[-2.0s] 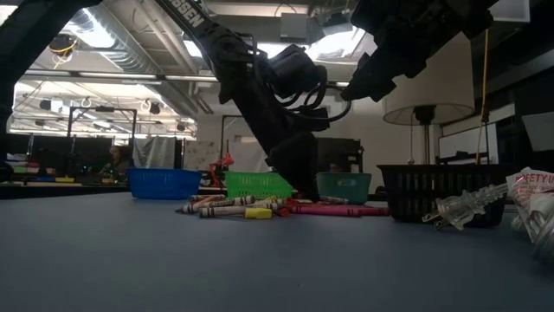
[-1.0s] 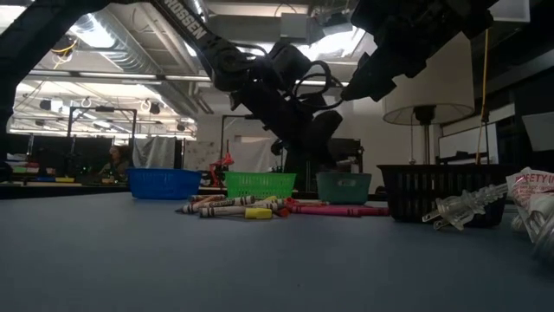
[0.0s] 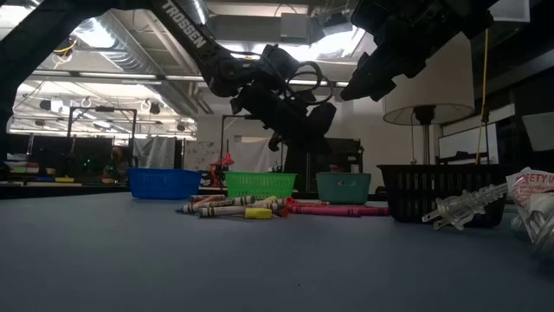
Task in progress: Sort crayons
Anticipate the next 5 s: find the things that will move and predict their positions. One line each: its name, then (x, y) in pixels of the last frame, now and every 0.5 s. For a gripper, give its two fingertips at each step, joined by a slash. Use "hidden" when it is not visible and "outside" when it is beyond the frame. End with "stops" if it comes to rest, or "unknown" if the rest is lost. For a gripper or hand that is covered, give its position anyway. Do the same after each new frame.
pink-red crayon: (324, 211) (324, 211) (324, 211) (324, 211) (324, 211) (324, 211) (324, 211) (326, 201) (339, 154) (393, 133) (432, 138)
robot's left gripper: (325, 152)/(330, 150) (297, 134)/(301, 132) (225, 123)/(225, 119) (211, 132)/(211, 128) (214, 128)/(213, 124) (214, 128)/(213, 124) (213, 128)/(213, 124) (214, 128)/(213, 124) (214, 128)/(214, 124) (216, 128)/(216, 125) (219, 123)/(220, 120)
robot's right gripper: (351, 83)/(343, 94) (343, 88)/(335, 99) (304, 84)/(300, 95) (299, 156)/(299, 158) (299, 199)/(299, 198) (301, 210)/(301, 208) (304, 222)/(303, 220) (304, 221)/(304, 221) (310, 161)/(310, 161) (382, 126)/(380, 127) (418, 154)/(415, 153)

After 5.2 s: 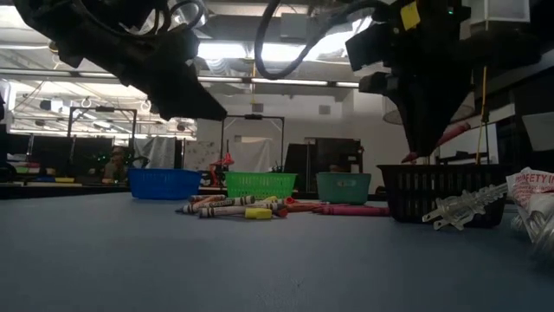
red crayon: (239, 200) (239, 200) (239, 200) (239, 200) (239, 200) (239, 200) (239, 200) (247, 199) (254, 198) (262, 197) (306, 147)
robot's left gripper: (223, 117)/(225, 113) (235, 97)/(237, 93) (261, 129)/(265, 126) (258, 180)/(263, 180) (251, 190)/(256, 191) (246, 194)/(251, 195) (239, 198)/(245, 200) (238, 204)/(243, 205) (243, 203)/(244, 203) (260, 196)/(260, 196) (308, 152)/(309, 151)
robot's right gripper: (422, 156)/(417, 156) (431, 157)/(409, 155) (423, 148)/(402, 147) (402, 123)/(383, 125) (401, 123)/(382, 125) (401, 123)/(382, 125) (401, 123)/(382, 125) (401, 123)/(383, 125) (415, 125)/(395, 127) (428, 120)/(406, 122) (419, 89)/(399, 93)

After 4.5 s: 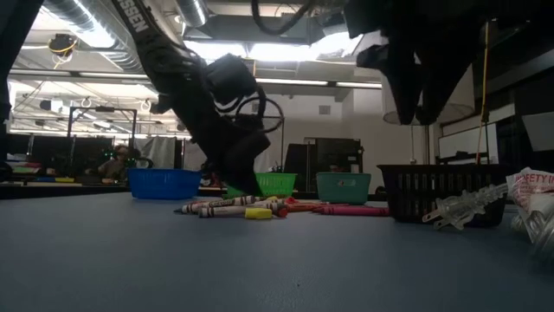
red crayon: (262, 197) (306, 147) (332, 117) hidden hidden hidden hidden hidden hidden hidden hidden
gray crayon: (206, 198) (202, 198) (198, 198) (196, 198) (194, 198) stops
robot's left gripper: (260, 196)/(260, 196) (308, 152)/(309, 151) (345, 113)/(345, 113) (419, 132)/(422, 130) (409, 139)/(418, 134) (356, 137)/(361, 133) (242, 139)/(241, 140) (209, 176)/(209, 177) (209, 181)/(209, 183) (204, 193)/(204, 195) (202, 195)/(202, 197)
robot's right gripper: (428, 120)/(406, 122) (419, 89)/(399, 93) (406, 84)/(389, 85) (404, 75)/(387, 78) (404, 75)/(387, 77) (404, 75)/(387, 77) (404, 75)/(387, 78) (407, 76)/(389, 78) (398, 72)/(381, 75) stops

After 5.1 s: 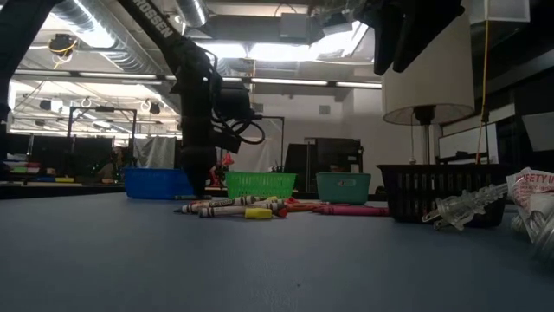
gray crayon: (191, 198) (190, 198) (190, 198) (190, 198) (190, 198) (190, 198) (186, 199) (176, 201) stops
blue plastic basket: (160, 183) (156, 183) (155, 183) (155, 183) (155, 183) (153, 183) (148, 183) stops
robot's left gripper: (200, 193)/(200, 196) (197, 190)/(198, 194) (200, 194)/(201, 195) (198, 189)/(199, 192) (213, 178)/(213, 180) (200, 186)/(200, 188) (190, 196)/(189, 197) (189, 186)/(189, 185) (190, 175)/(184, 176) (185, 186)/(180, 188) (170, 209)/(166, 211)

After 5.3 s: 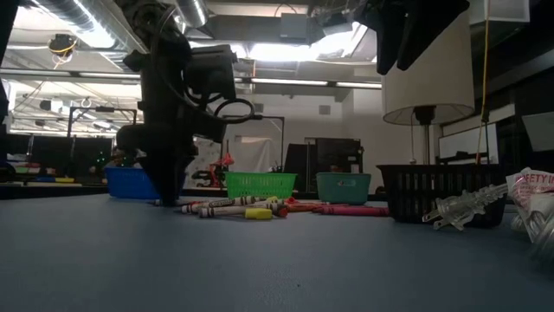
gray crayon: (171, 202) (196, 188) (221, 174) (309, 124) (328, 126) (329, 139) hidden hidden hidden hidden hidden
robot's left gripper: (169, 210)/(165, 211) (171, 205)/(170, 205) (224, 168)/(224, 168) (316, 118)/(316, 118) (331, 136)/(331, 136) (326, 146)/(327, 146) (326, 147)/(330, 144) (329, 139)/(332, 136) (280, 123)/(281, 120) (195, 137)/(193, 132) (178, 150)/(173, 148)
robot's right gripper: (399, 68)/(381, 73) (399, 68)/(381, 73) (388, 63)/(371, 68) (385, 61)/(369, 67) (382, 60)/(367, 66) (381, 59)/(365, 65) (379, 58)/(364, 64) (381, 55)/(365, 63) (378, 56)/(362, 65) (328, 44)/(316, 54) (312, 64)/(302, 71)

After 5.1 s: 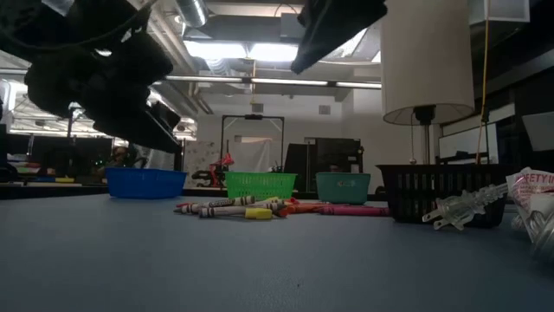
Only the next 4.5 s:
gray crayon: (216, 205) (216, 205) (215, 205) (217, 201) (235, 178) (254, 155) (269, 136) hidden hidden hidden
robot's left gripper: (182, 149)/(176, 146) (202, 162)/(196, 161) (214, 200)/(209, 202) (197, 219)/(191, 220) (191, 223)/(191, 223) (209, 191)/(209, 191) (281, 123)/(281, 123) (315, 117)/(316, 117) (336, 136)/(336, 136) (328, 141)/(334, 137)
robot's right gripper: (303, 63)/(294, 70) (291, 77)/(283, 83) (290, 76)/(282, 83) (291, 76)/(283, 83) (318, 82)/(307, 87) (354, 54)/(342, 59) (359, 63)/(348, 65) stops

